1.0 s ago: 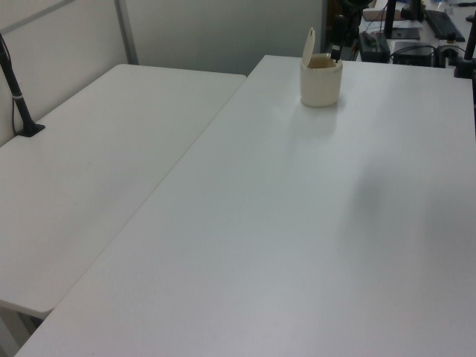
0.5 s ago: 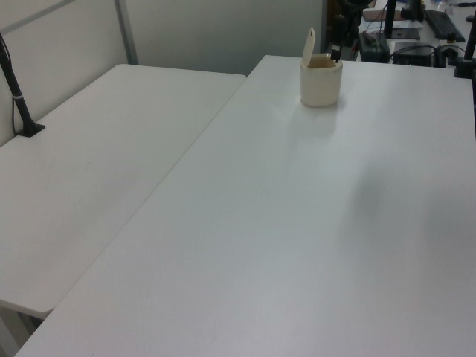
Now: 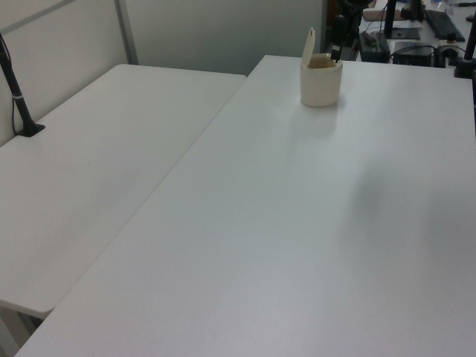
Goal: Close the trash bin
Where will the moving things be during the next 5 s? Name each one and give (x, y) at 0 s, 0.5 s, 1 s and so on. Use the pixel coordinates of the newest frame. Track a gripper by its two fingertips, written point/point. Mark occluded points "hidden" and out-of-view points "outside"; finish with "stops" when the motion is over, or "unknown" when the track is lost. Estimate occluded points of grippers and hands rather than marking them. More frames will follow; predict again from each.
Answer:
gripper: (347, 48)/(335, 60) (347, 47)/(335, 60) (345, 46)/(327, 56) (318, 45)/(291, 47) (299, 28)/(274, 23) (291, 15)/(290, 15) (301, 21)/(301, 21) (302, 29)/(302, 29) (308, 29)/(308, 29) (310, 31)/(310, 31) (316, 37)/(316, 37)

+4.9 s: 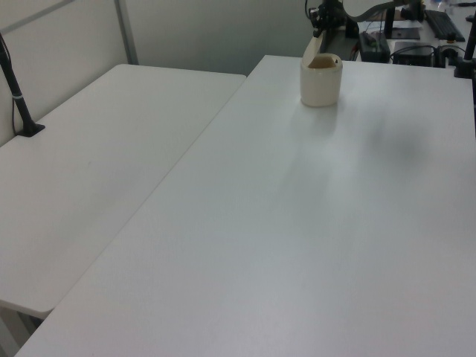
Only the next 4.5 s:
gripper: (315, 36)/(315, 36) (327, 42)/(327, 42) (332, 53)/(332, 53) (332, 58)/(332, 58) (330, 58)/(330, 58) (330, 58)/(330, 58) (332, 45)/(332, 45) (340, 35)/(331, 36) (351, 38)/(327, 46) (355, 43)/(344, 56)

